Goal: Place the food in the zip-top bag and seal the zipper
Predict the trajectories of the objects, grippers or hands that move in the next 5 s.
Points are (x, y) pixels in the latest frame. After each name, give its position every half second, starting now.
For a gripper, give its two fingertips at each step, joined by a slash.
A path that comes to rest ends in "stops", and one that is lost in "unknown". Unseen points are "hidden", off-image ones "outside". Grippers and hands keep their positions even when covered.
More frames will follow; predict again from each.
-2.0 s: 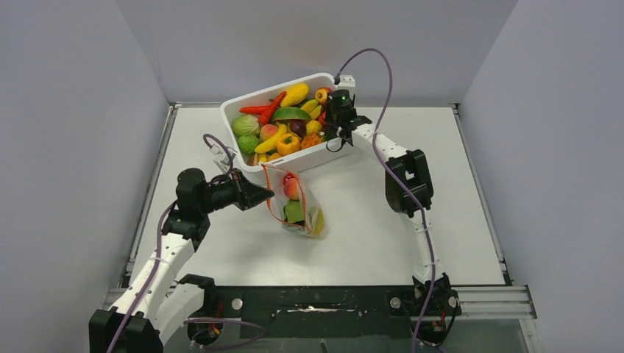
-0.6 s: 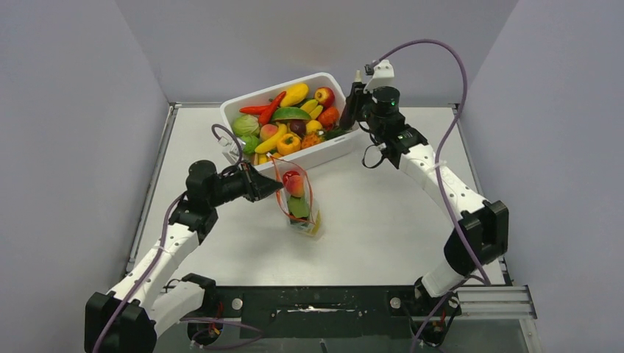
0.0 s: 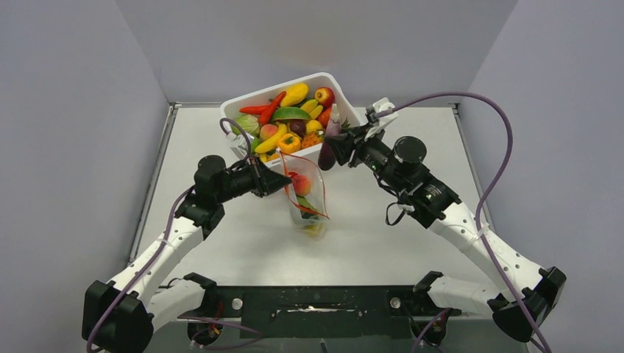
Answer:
purple eggplant: (330, 144) (301, 181) (306, 196) (307, 196) (307, 197) (308, 197) (308, 198) (308, 199) (307, 197) stops
green leafy vegetable: (306, 208) (306, 210) (302, 211) (300, 213) (299, 215) (297, 217) (297, 217) (297, 217) (299, 215) (308, 209) (302, 212)
small yellow fruit: (312, 229) (312, 229) (305, 228) (302, 230) (300, 232) (297, 235) (296, 235) (296, 235) (299, 233) (314, 223) (300, 231)
robot's right gripper: (328, 137)/(336, 132) (298, 173)/(305, 167) (300, 190)/(307, 183) (301, 174)/(310, 168) (303, 181)/(311, 175) (303, 187)/(311, 182) (304, 195)/(314, 188) (308, 183)/(324, 175) (322, 185)/(325, 183) (314, 169)/(314, 169) (330, 168)/(330, 168)

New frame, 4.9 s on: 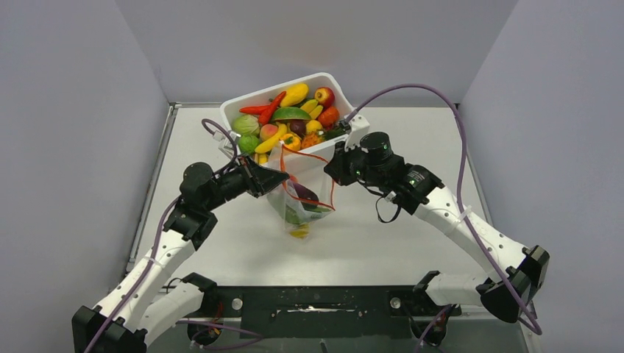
clear zip-top bag with red zipper: (300, 188) (300, 191) (299, 194) (296, 196) stops
robot's left gripper: (288, 174)/(288, 174) (288, 179)/(288, 179) (284, 181)/(284, 181) (280, 185)/(280, 185) (278, 187)/(278, 187) (280, 190)/(280, 190) stops
robot's right gripper: (327, 167)/(327, 167) (327, 167)/(333, 165) (334, 137)/(345, 134) (333, 116)/(345, 113) (324, 101)/(336, 96) (320, 101)/(332, 95) (319, 96)/(328, 90) (319, 90)/(321, 89) (311, 86)/(320, 82) (315, 89)/(324, 82) (321, 88)/(322, 87)

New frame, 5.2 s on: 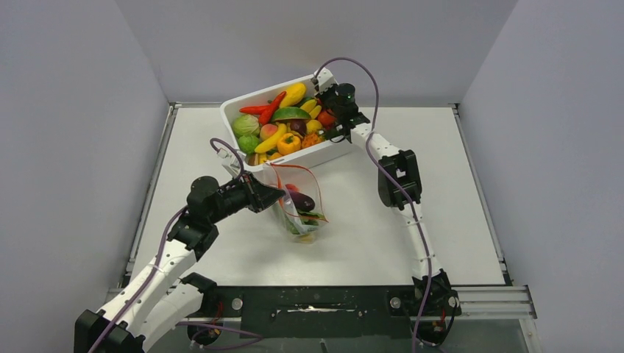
red-yellow apple: (325, 97) (325, 97) hidden hidden (329, 89) (332, 90) (328, 119) (320, 153) (306, 172) (295, 186) (291, 189)
robot's left gripper: (284, 191)/(284, 191) (285, 190)/(285, 190) (285, 190)/(285, 190) (286, 191)/(286, 191) (285, 189)/(285, 189) (284, 187)/(284, 187) (283, 177)/(283, 177) stops
robot's right gripper: (322, 88)/(322, 88) (317, 94)/(324, 88) (311, 94)/(318, 87) (317, 88)/(319, 86) (323, 81)/(325, 79) (328, 77)/(331, 75) (320, 108)/(323, 106) (320, 143)/(322, 140) (295, 168)/(297, 166) (285, 181)/(290, 177) (296, 177)/(314, 161)

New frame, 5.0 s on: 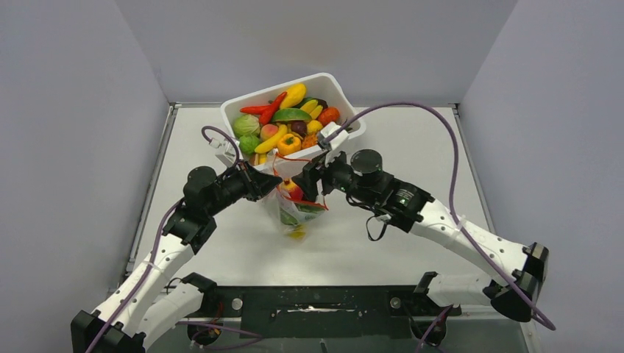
clear zip-top bag with red zipper: (296, 193) (296, 193) (295, 192) (296, 191) (303, 201) (316, 211) (318, 214) (319, 215) (318, 217) (316, 219) (315, 222)
purple eggplant: (301, 193) (303, 193) (303, 192) (304, 190) (310, 195) (320, 204) (324, 207) (325, 208) (323, 209) (321, 211) (319, 212)
red-yellow apple: (291, 189) (292, 189) (292, 187) (290, 185) (296, 195) (307, 209) (308, 213) (309, 214) (307, 216) (304, 219) (301, 221)
pink-red peach: hidden hidden hidden hidden (286, 195) (296, 207) (297, 211) (297, 212) (295, 215) (292, 220) (289, 221)
green leafy vegetable: (297, 213) (295, 212) (295, 211) (297, 210) (306, 218) (323, 230) (327, 233) stops
small yellow fruit: (297, 233) (296, 233) (294, 231) (295, 230) (312, 239) (333, 248) (337, 250) (338, 251) (336, 250) (333, 248) (331, 248)
robot's left gripper: (281, 178)/(281, 178) (281, 177)/(281, 177) (281, 174)/(281, 174) (281, 172)/(281, 172) (270, 184)/(278, 193) (276, 182)/(284, 198) (277, 172)/(284, 189) (288, 184)/(288, 185) (282, 190)/(282, 190) (280, 194)/(280, 194) (279, 196)/(279, 196)
robot's right gripper: (294, 177)/(311, 161) (307, 205)/(328, 185) (315, 205)/(322, 197) (321, 204)/(322, 203) (331, 211)/(331, 211) (352, 222)/(353, 221) (355, 225)/(355, 225) (355, 225)/(355, 225) (345, 218)/(352, 199) (308, 195)/(311, 182) (279, 190)/(279, 180)

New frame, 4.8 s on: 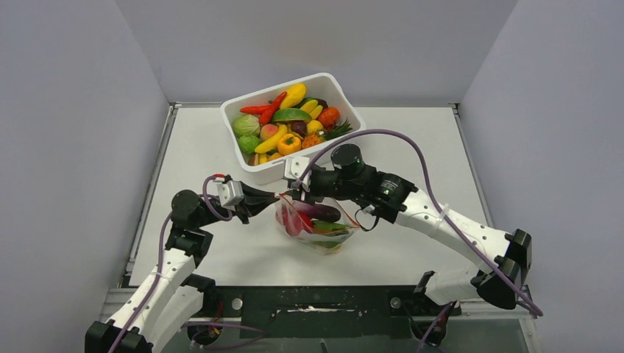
clear zip-top bag with red zipper: (315, 221) (315, 222) (315, 222) (314, 222) (314, 219) (312, 212) (313, 210) (311, 211) (305, 219) (326, 208) (348, 200)
red-yellow apple: (301, 221) (301, 221) (300, 221) (297, 221) (297, 219) (297, 214) (297, 211) (294, 211) (286, 220) (310, 208) (335, 198)
pink-red peach: (290, 221) (289, 221) (289, 221) (286, 220) (281, 215) (282, 208) (286, 206) (282, 205) (274, 216) (295, 212) (317, 204)
green leafy vegetable: (329, 233) (329, 233) (329, 233) (327, 234) (325, 232) (324, 225) (326, 223) (321, 226) (311, 234) (328, 226) (347, 218)
small yellow fruit: (331, 248) (331, 248) (331, 248) (330, 248) (328, 245) (334, 237) (340, 234) (334, 237) (322, 248) (334, 248) (349, 244)
robot's left gripper: (279, 196)/(279, 196) (279, 196)/(279, 196) (279, 196)/(279, 196) (277, 197)/(277, 197) (276, 194)/(276, 194) (268, 183)/(268, 183) (263, 178)/(263, 178) (264, 178)/(264, 178) (257, 180)/(257, 181) (248, 171)/(261, 183) (243, 171)/(258, 181)
robot's right gripper: (285, 190)/(286, 180) (276, 196)/(276, 184) (275, 197)/(275, 195) (277, 197)/(277, 195) (294, 195)/(294, 193) (321, 194)/(322, 192) (359, 198)/(360, 197) (359, 205)/(360, 204) (348, 218)/(349, 216) (373, 195)/(374, 195) (395, 193)/(396, 193)

